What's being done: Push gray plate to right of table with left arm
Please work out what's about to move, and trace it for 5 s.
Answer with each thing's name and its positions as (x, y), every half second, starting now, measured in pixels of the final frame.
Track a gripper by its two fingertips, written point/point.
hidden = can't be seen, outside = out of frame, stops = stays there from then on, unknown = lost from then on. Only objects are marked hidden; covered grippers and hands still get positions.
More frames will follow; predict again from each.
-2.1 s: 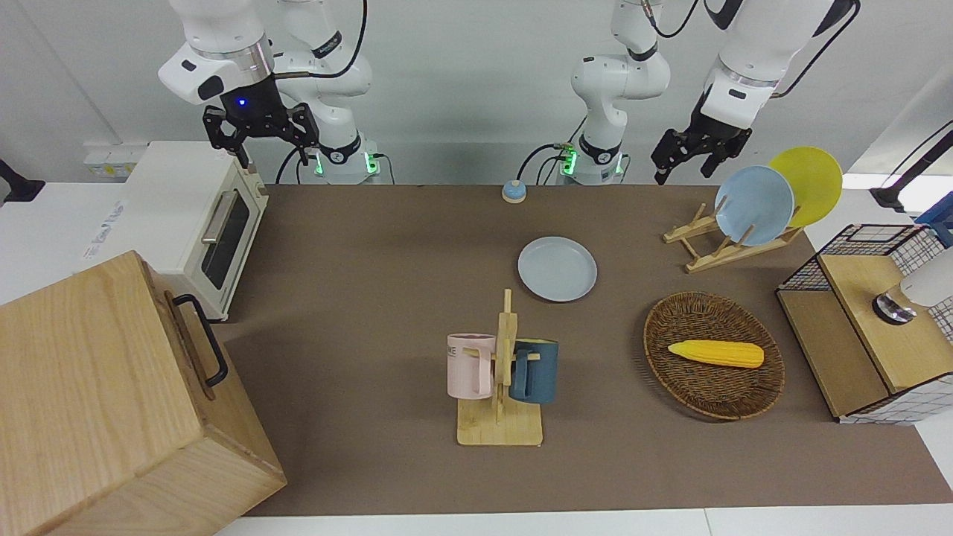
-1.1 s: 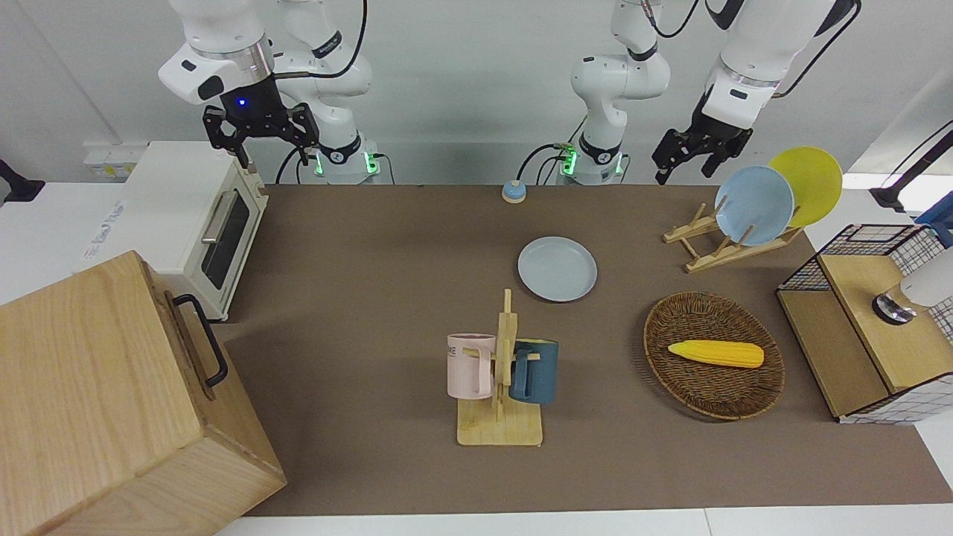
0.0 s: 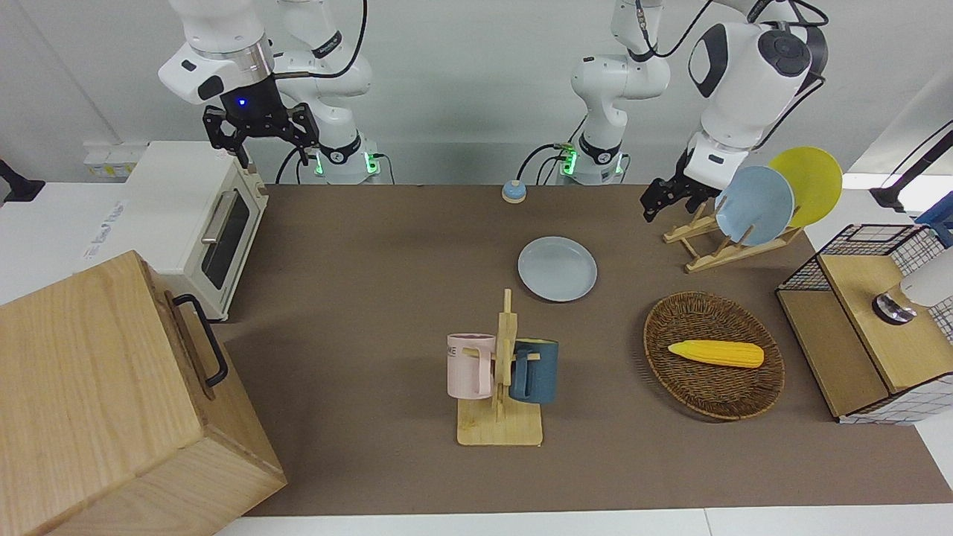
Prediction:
gray plate: (557, 268) (557, 268) (557, 268) (557, 268) (557, 268) (557, 268) (557, 269) (547, 270) (524, 270) (496, 269) (476, 268)
right gripper: (649, 220)/(689, 210) (639, 229)/(677, 219) (610, 252)/(637, 244) (600, 257)/(620, 250) (584, 263)/(594, 259) (580, 265)/(585, 262) (584, 264)/(588, 261) (574, 263)/(578, 260) (550, 261)/(555, 258) (523, 260)/(528, 257) (503, 258)/(507, 255)

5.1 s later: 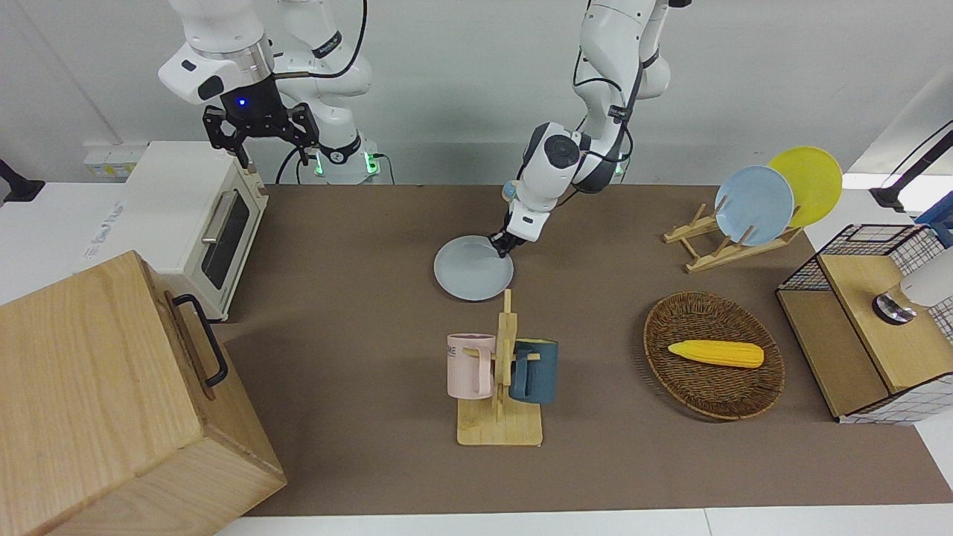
gray plate: (474, 268) (440, 267) (424, 266) (415, 266) (409, 265) stops
right gripper: (500, 258)/(505, 255) (467, 255)/(471, 252) (451, 254)/(456, 251) (440, 251)/(445, 249) (431, 251)/(436, 249) (431, 251)/(435, 248) (436, 250)/(440, 247) (441, 249)/(446, 246) (515, 244)/(525, 239) (578, 238)/(602, 230) (607, 230)/(646, 222)

